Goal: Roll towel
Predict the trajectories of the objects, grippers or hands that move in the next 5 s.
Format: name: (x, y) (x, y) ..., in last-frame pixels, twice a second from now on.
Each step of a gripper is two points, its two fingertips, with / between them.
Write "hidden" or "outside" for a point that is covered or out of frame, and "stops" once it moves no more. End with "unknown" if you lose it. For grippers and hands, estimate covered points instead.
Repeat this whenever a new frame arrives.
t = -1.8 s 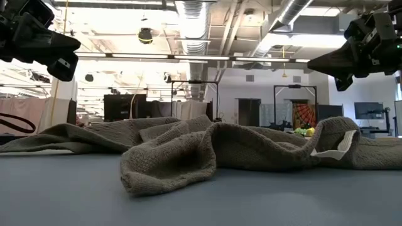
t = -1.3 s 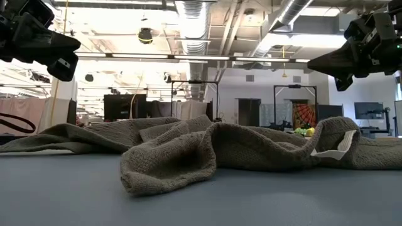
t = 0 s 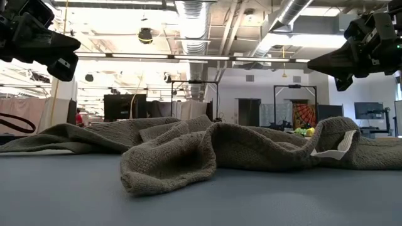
grey-brown towel: (210, 149) (210, 149) (210, 149) (210, 149) (210, 149) (210, 149) (210, 147) (212, 144) (215, 141) (223, 130) (224, 93)
left gripper: (80, 45)/(80, 43) (90, 45)/(90, 43) (100, 46)/(100, 43) (124, 37)/(125, 34) (149, 68)/(156, 63) (143, 123)/(176, 125) (141, 153)/(172, 157) (149, 146)/(165, 148) (154, 124)/(165, 124) (158, 105)/(166, 105) outside
right gripper: (308, 66)/(308, 63) (307, 57)/(307, 54) (307, 47)/(307, 45) (316, 27)/(317, 24) outside outside outside outside outside outside outside

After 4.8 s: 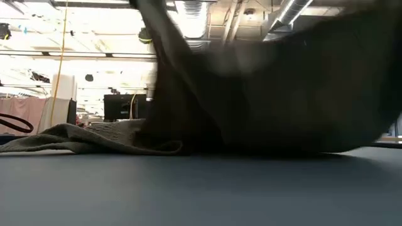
grey-brown towel: (242, 100) (187, 78) (309, 108) (322, 104) (319, 115) (320, 131) (325, 136) (327, 138) (327, 138) (323, 129) (253, 84)
left gripper: outside outside outside outside (222, 39)/(227, 36) (247, 75)/(253, 69) (265, 102)/(274, 93) (270, 116)/(279, 109) (268, 125)/(276, 120) (265, 110)/(270, 107) outside
right gripper: outside outside outside outside outside (295, 41)/(291, 40) (312, 86)/(308, 85) (317, 101)/(313, 100) (317, 101)/(313, 100) (318, 99)/(314, 99) outside

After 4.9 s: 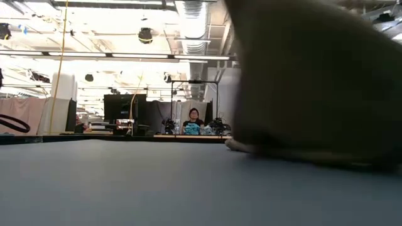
grey-brown towel: (314, 88) (85, 72) (97, 78) (111, 90) (130, 109) (149, 129) (156, 138) (155, 141) (154, 142) (155, 142) (157, 135)
left gripper: outside outside outside outside outside (193, 55)/(200, 51) (171, 68)/(180, 67) (135, 91)/(148, 94) (118, 128)/(137, 129) (118, 156)/(136, 152) (100, 141)/(108, 139)
right gripper: outside outside outside outside outside (313, 110)/(310, 110) (306, 110)/(303, 110) (295, 111)/(291, 111) (287, 111)/(283, 111) (290, 111)/(286, 111) (298, 112)/(295, 111)

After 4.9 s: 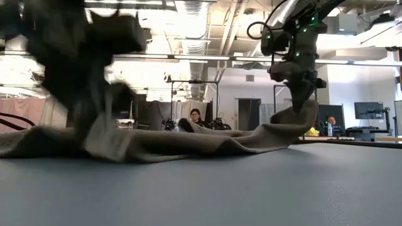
grey-brown towel: (157, 141) (157, 110) (157, 78) (153, 77) (148, 76) (171, 117) (186, 146) (192, 157) (194, 159) (197, 160) (198, 161)
left gripper: (100, 141)/(108, 139) outside outside outside outside (26, 33)/(31, 31) outside outside outside outside (74, 132)/(78, 131)
right gripper: (298, 112)/(295, 111) outside outside outside (284, 21)/(281, 18) (338, 70)/(334, 68) outside outside outside outside outside

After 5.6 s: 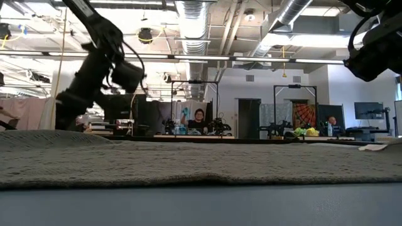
left gripper: (60, 137)/(64, 137) (61, 137)/(65, 137) (62, 137)/(66, 137) (78, 137)/(82, 137) (97, 137)/(101, 137) (115, 139)/(119, 139) (134, 141)/(137, 141) (129, 140)/(133, 140) (154, 104)/(158, 103) (144, 63)/(149, 60) (75, 54)/(80, 49)
right gripper: outside outside outside outside outside outside (278, 142)/(274, 141) (285, 146)/(281, 146) (288, 125)/(284, 125) (306, 103)/(303, 102) (350, 60)/(347, 56)

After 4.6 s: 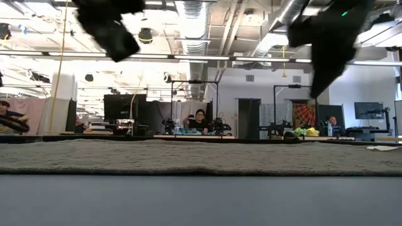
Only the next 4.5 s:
grey-brown towel: (201, 156) (201, 156) (201, 156) (201, 156) (201, 156) (201, 156) (193, 132) (200, 124) (206, 131) (210, 135)
left gripper: (131, 53)/(137, 50) (61, 54)/(66, 49) outside outside outside outside outside (50, 72)/(53, 70) (77, 87)/(81, 86) (89, 99)/(92, 98)
right gripper: (315, 99)/(312, 97) (359, 50)/(356, 46) outside outside outside outside outside (392, 89)/(388, 88) (372, 106)/(367, 105) (360, 112)/(356, 111)

